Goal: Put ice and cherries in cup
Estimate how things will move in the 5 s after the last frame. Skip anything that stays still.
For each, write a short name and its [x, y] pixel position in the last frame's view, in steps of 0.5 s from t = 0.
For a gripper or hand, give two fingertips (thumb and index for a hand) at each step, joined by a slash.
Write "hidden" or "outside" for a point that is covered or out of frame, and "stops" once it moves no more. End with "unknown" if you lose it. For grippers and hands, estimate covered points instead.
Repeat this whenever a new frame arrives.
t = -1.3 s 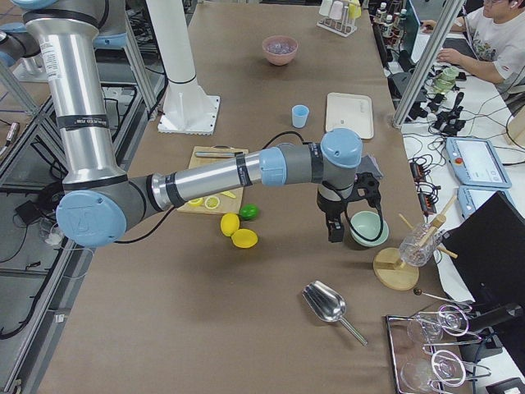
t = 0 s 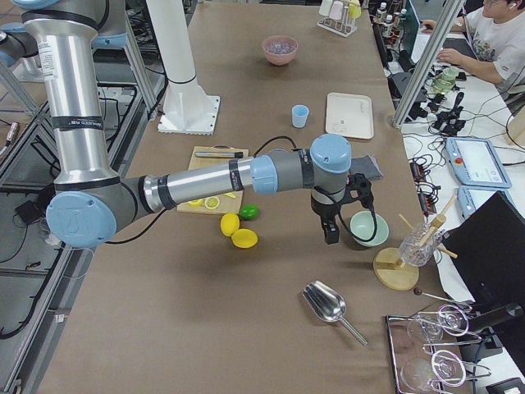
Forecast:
hand on the left: [427, 28]/[421, 23] [427, 28]/[421, 23] [427, 28]/[421, 23] [427, 28]/[421, 23] [427, 28]/[421, 23] [436, 29]/[430, 24] [453, 31]/[448, 29] [455, 35]/[450, 37] [456, 37]/[451, 41] stops
hand on the right: [443, 51]/[436, 55] [461, 35]/[454, 37] [479, 20]/[472, 19] [495, 7]/[488, 3] [500, 10]/[497, 4] [481, 25]/[480, 22] [443, 49]/[437, 53] stops
robot's left gripper: outside outside outside outside outside [322, 13]/[322, 18] [314, 26]/[307, 31] [303, 33]/[293, 37] [294, 41]/[281, 44] [292, 42]/[278, 44] [288, 44]/[274, 46]
robot's right gripper: [320, 213]/[329, 240] [322, 197]/[332, 221] [323, 167]/[331, 186] [319, 150]/[326, 167] [327, 148]/[333, 166] [333, 161]/[341, 180] [333, 177]/[339, 198] [329, 187]/[333, 209] [328, 189]/[332, 210] [326, 192]/[330, 214] [325, 196]/[328, 218]

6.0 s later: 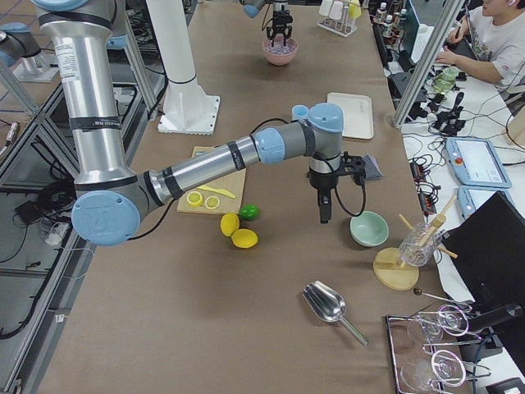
clear ice cube: [279, 48] [279, 47] [281, 46] [286, 49] [299, 60] [309, 70] [308, 83] [306, 91] [304, 98] [303, 103] hidden
robot's left gripper: [284, 48]/[272, 49] [280, 49]/[275, 50] [280, 48]/[276, 48] [289, 50]/[284, 50] [305, 61]/[300, 61] [313, 75]/[308, 76] [310, 88]/[306, 89] [306, 98]/[301, 99] [306, 102]/[302, 103] [306, 105]/[301, 107] [310, 99]/[298, 104]
robot's right gripper: [322, 201]/[324, 223] [322, 202]/[325, 224] [323, 201]/[326, 223] [323, 200]/[326, 223] [321, 202]/[324, 224] [318, 204]/[320, 226] [314, 205]/[317, 228] stops

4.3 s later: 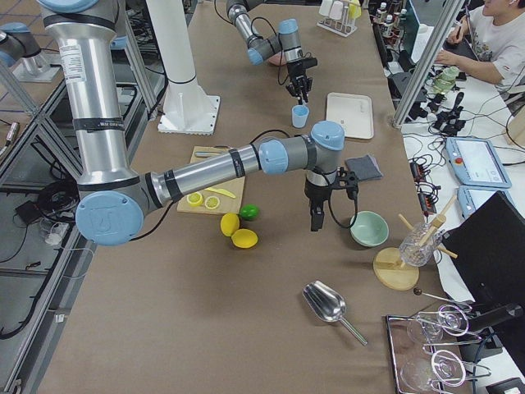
robot's left gripper: [306, 104]/[302, 106] [308, 104]/[299, 107] [312, 86]/[297, 90] [310, 63]/[295, 67] [308, 45]/[293, 49] [302, 40]/[287, 44] [298, 42]/[284, 46] [293, 50]/[279, 53] [290, 51]/[276, 54] [287, 53]/[278, 55] [287, 52]/[281, 53]
robot's right gripper: [312, 209]/[314, 230] [312, 208]/[314, 230] [312, 207]/[314, 229] [312, 205]/[314, 227] [310, 205]/[312, 227] [310, 204]/[312, 225] [311, 201]/[314, 223] [314, 197]/[317, 218] [315, 194]/[319, 215] stops

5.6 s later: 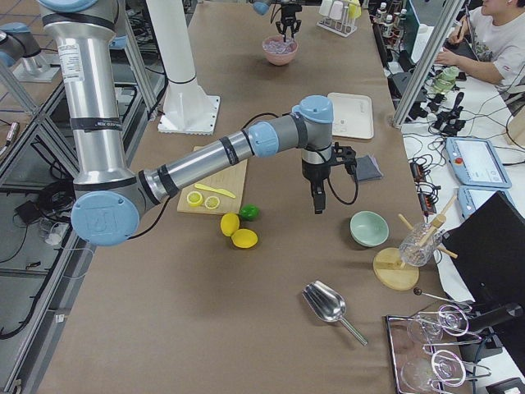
clear ice cube: [289, 40] [297, 50] [305, 61] [300, 78] [300, 88] [301, 97] [302, 106] hidden hidden hidden hidden
robot's left gripper: [292, 44]/[285, 45] [304, 45]/[298, 46] [309, 62]/[302, 63] [304, 81]/[297, 82] [302, 97]/[295, 99] [304, 103]/[297, 105] [306, 106]/[299, 109] [310, 102]/[297, 108] [324, 83]/[310, 89] [334, 45]/[323, 51] [330, 14]/[321, 18]
robot's right gripper: [314, 192]/[319, 213] [311, 192]/[315, 214] [310, 194]/[313, 215] [309, 193]/[312, 215] [307, 194]/[310, 216] [307, 196]/[310, 218] [307, 196]/[310, 218] [308, 195]/[310, 217] [311, 191]/[314, 213] [320, 176]/[325, 197] [319, 153]/[328, 170]

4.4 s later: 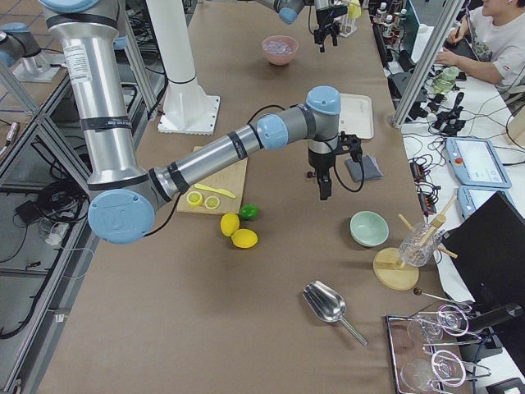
pair of dark cherries: [313, 175] [313, 175] [313, 175] [313, 175] [313, 175] [313, 175] [313, 175] [314, 174] [314, 174] [317, 164] [324, 142]
robot's left gripper: [334, 49]/[323, 55] [330, 16]/[321, 21] outside/[321, 3] outside/[321, 1] outside/[321, 1] outside/[322, 1] outside/[322, 0] outside/[322, 0] outside/[320, 1] stops
robot's right gripper: [319, 178]/[324, 199] [319, 155]/[328, 173] [313, 145]/[322, 160] [313, 159]/[321, 174] [306, 164]/[312, 177] [305, 168]/[312, 180] [305, 170]/[312, 182] [306, 172]/[311, 183] [308, 173]/[311, 178] [311, 173]/[312, 176] [323, 149]/[324, 151]

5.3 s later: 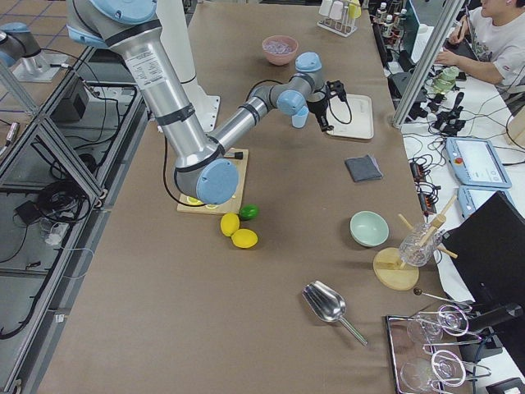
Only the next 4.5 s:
pair of dark cherries: [328, 128] [318, 111] [310, 109] [302, 110] hidden hidden hidden hidden hidden hidden
robot's left gripper: outside/[317, 2] outside/[318, 2] outside/[319, 2] outside/[320, 2] outside/[320, 1] outside outside outside stops
robot's right gripper: [324, 129]/[325, 131] [311, 108]/[312, 111] [300, 106]/[301, 108] [294, 107]/[296, 111] [295, 97]/[301, 111] [323, 100]/[329, 115] [341, 130]/[350, 147] [339, 178]/[352, 198] [336, 195]/[350, 218] [335, 194]/[348, 218]

